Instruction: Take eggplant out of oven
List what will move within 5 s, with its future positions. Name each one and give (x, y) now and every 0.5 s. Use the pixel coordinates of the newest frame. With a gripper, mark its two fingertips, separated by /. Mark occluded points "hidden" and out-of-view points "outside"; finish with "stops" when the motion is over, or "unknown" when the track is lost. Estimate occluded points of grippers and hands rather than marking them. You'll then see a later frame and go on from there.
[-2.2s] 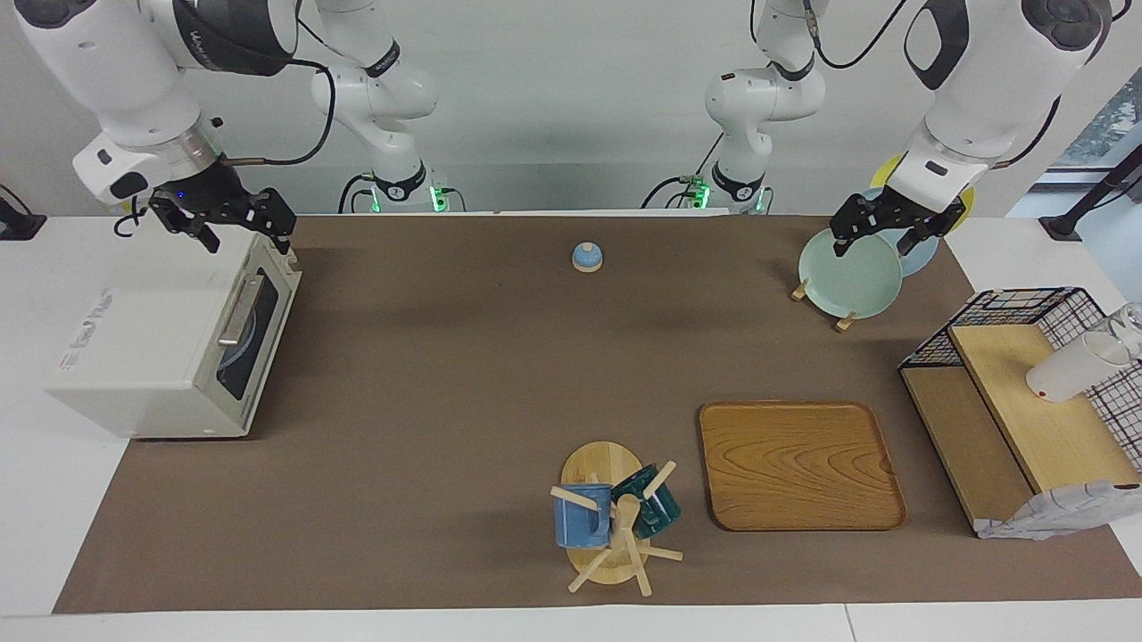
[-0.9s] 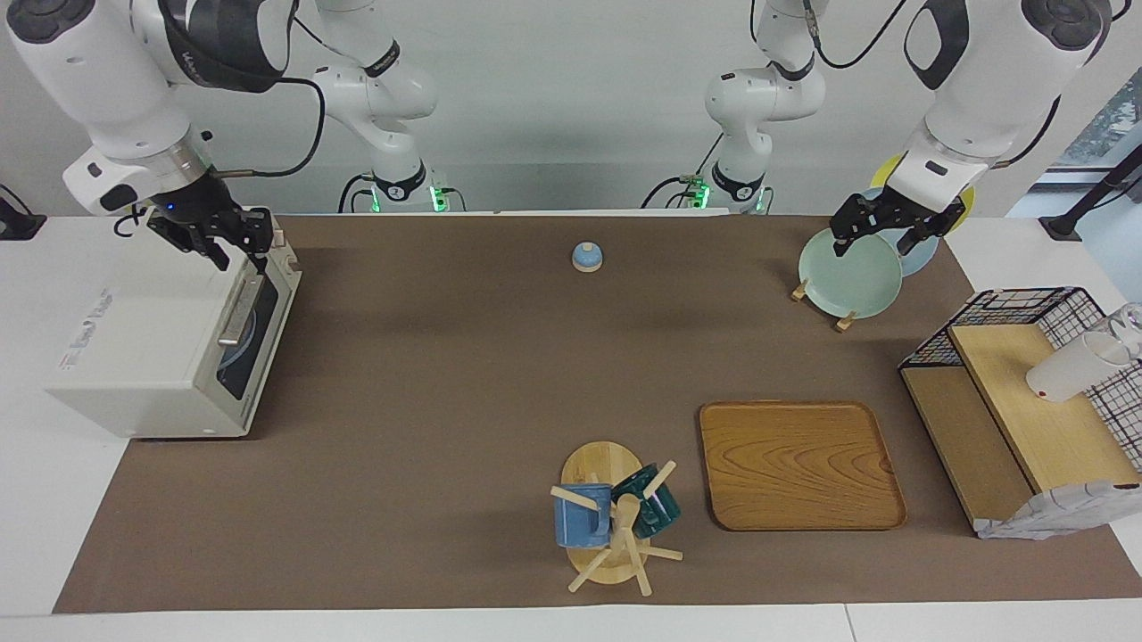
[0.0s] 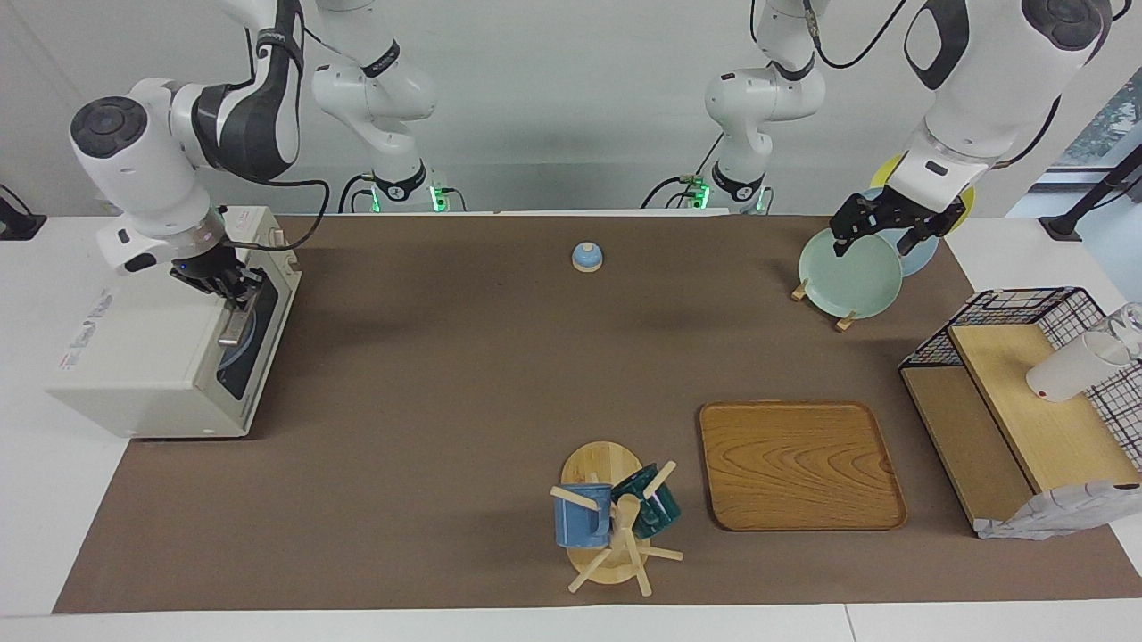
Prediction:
toaster oven door: (253, 333) (256, 333) (280, 337) (305, 352) (311, 361) stops
light blue plate: (252, 337) (252, 337) (252, 337) (252, 337) (252, 337) (252, 337) (252, 337) (252, 337) (256, 338) (281, 340) (333, 333)
dark purple eggplant: hidden hidden hidden (228, 339) (234, 339) (234, 339) (234, 339) (234, 339) (242, 340) (268, 342) (320, 337)
robot's right gripper: (240, 305)/(240, 305) (248, 308)/(248, 308) (315, 329)/(315, 329) (353, 363)/(354, 363) (361, 376)/(362, 376) (379, 371)/(381, 371) (315, 324)/(346, 329) (295, 331)/(328, 334) (303, 339)/(319, 340) (308, 338)/(310, 338) (392, 322)/(393, 322)

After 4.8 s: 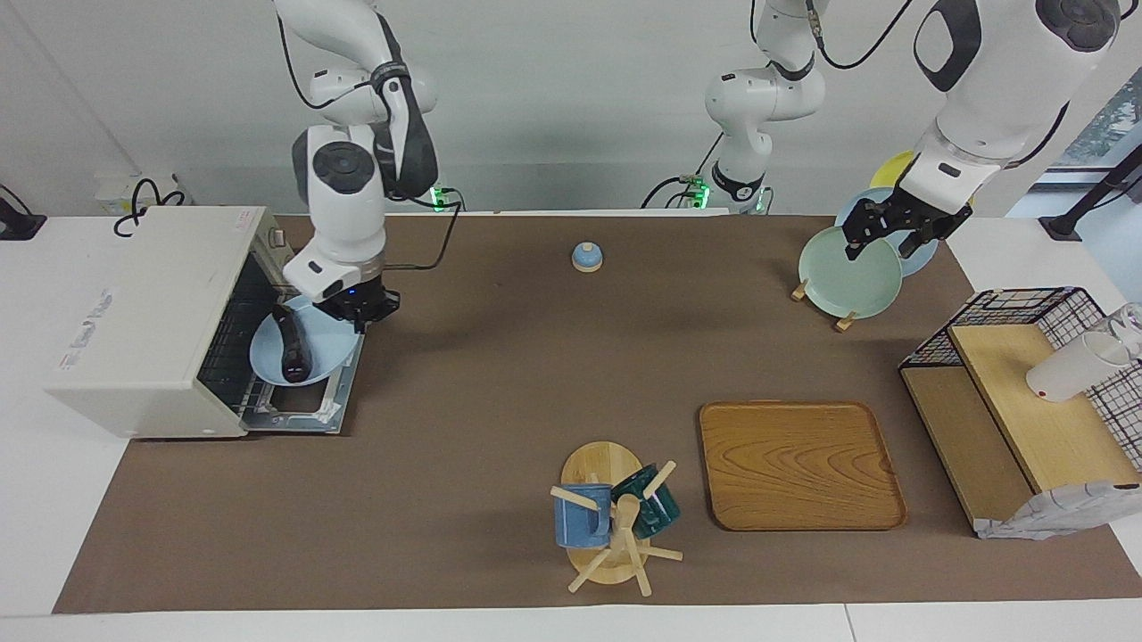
toaster oven door: (311, 362) (311, 362) (311, 362) (311, 362) (311, 362) (311, 362) (311, 362) (311, 362) (310, 362) (309, 357) (270, 333)
light blue plate: (303, 341) (398, 317) (538, 337) (576, 341) (586, 348) stops
dark purple eggplant: (291, 344) (384, 321) (526, 337) (560, 340) (588, 345) stops
robot's left gripper: (855, 255)/(905, 252) (852, 253)/(911, 249) (854, 255)/(907, 251) (852, 253)/(911, 249) (853, 253)/(912, 250) (853, 258)/(912, 254) (751, 289)/(803, 277) (618, 351)/(660, 330) (586, 376)/(623, 352) (587, 378)/(620, 355) (595, 374)/(611, 363)
robot's right gripper: (357, 331)/(358, 331) (457, 310)/(458, 311) (593, 339)/(595, 339) (638, 339)/(639, 340) (625, 356)/(637, 359) (520, 352)/(526, 353) (387, 369)/(388, 369) (379, 369)/(380, 369) (366, 366)/(366, 366) (356, 360)/(357, 360) (294, 317)/(294, 317)

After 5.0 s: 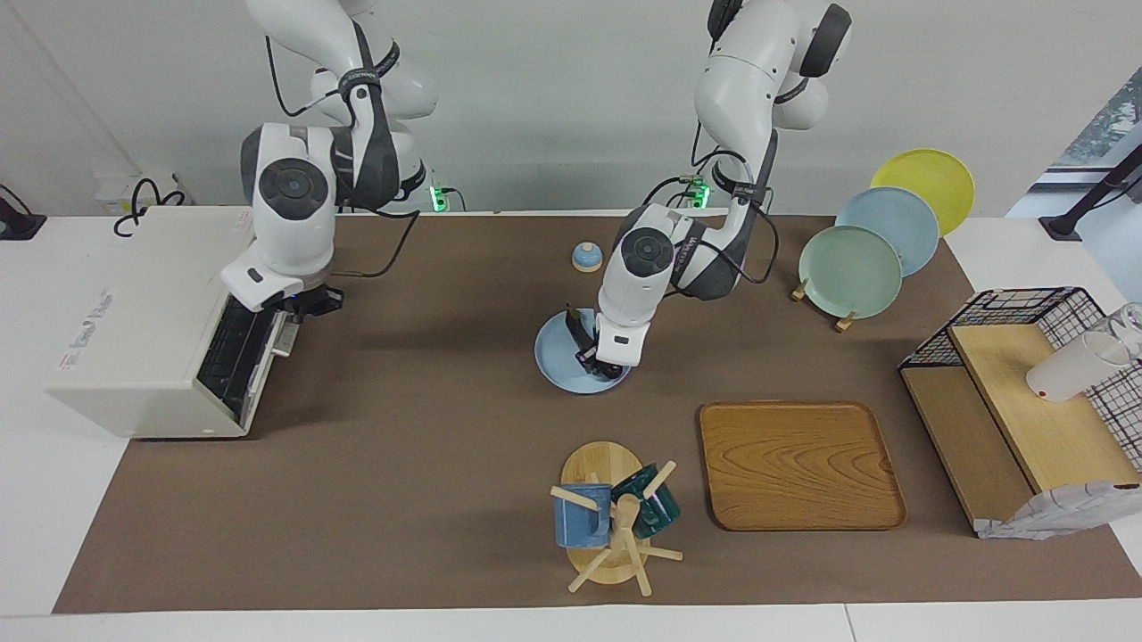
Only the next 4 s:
dark purple eggplant: (594, 346) (626, 351) (753, 370) (814, 422) (810, 445) stops
robot's left gripper: (595, 374)/(611, 363) (613, 377)/(631, 367) (763, 398)/(785, 393) (812, 449)/(835, 446) (809, 469)/(831, 467) (800, 462)/(843, 457) (834, 409)/(889, 402) (869, 283)/(928, 274) (840, 246)/(896, 237)
robot's right gripper: (298, 319)/(299, 319) (250, 305)/(250, 305) (258, 260)/(270, 261) (247, 252)/(307, 252) (237, 247)/(302, 248) (231, 245)/(297, 246) (225, 242)/(290, 244) (216, 242)/(280, 244) (214, 243)/(278, 245)

